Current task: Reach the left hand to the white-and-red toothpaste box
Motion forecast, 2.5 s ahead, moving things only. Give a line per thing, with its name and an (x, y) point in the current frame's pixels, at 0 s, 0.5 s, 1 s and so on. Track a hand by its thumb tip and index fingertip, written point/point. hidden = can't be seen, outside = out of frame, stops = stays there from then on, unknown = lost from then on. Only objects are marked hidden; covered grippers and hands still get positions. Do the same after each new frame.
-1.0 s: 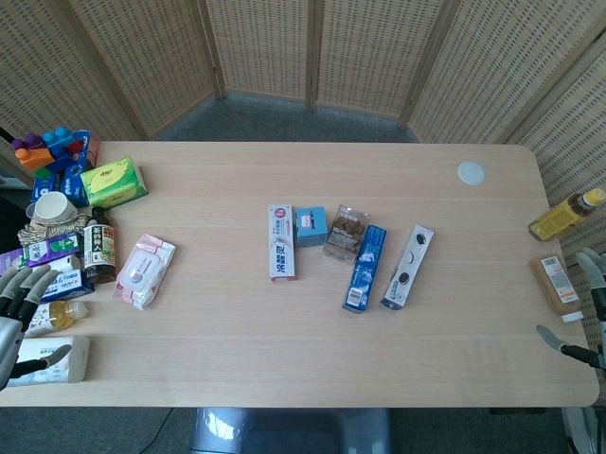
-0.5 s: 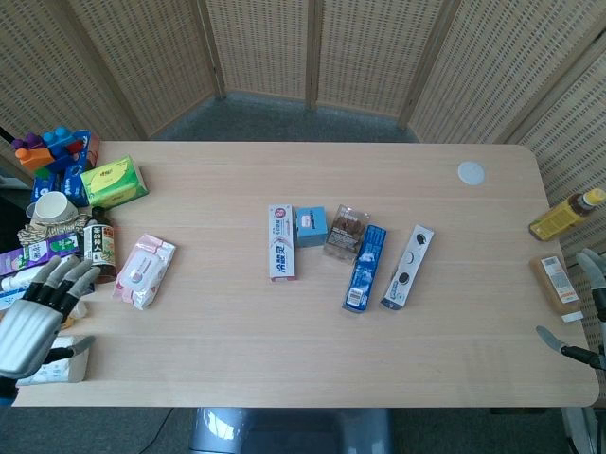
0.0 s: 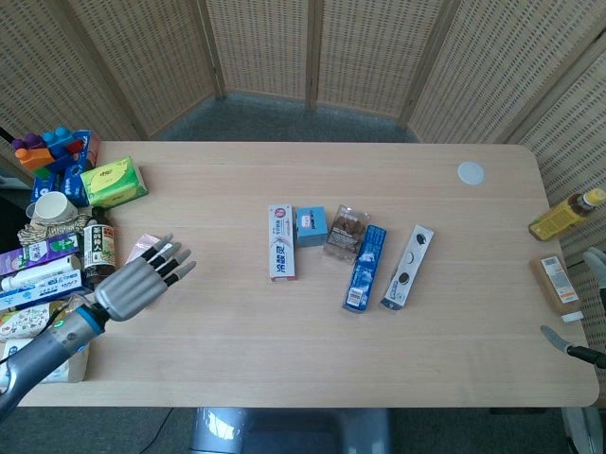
left robot hand: (169, 286)/(195, 263) (236, 272)/(262, 259) (263, 270)/(294, 261) (271, 269)/(309, 262) (261, 262)/(289, 271) (269, 265)/(300, 277)
right robot hand: (542, 327)/(584, 253) (544, 327)/(588, 253) (550, 328)/(598, 253) stops

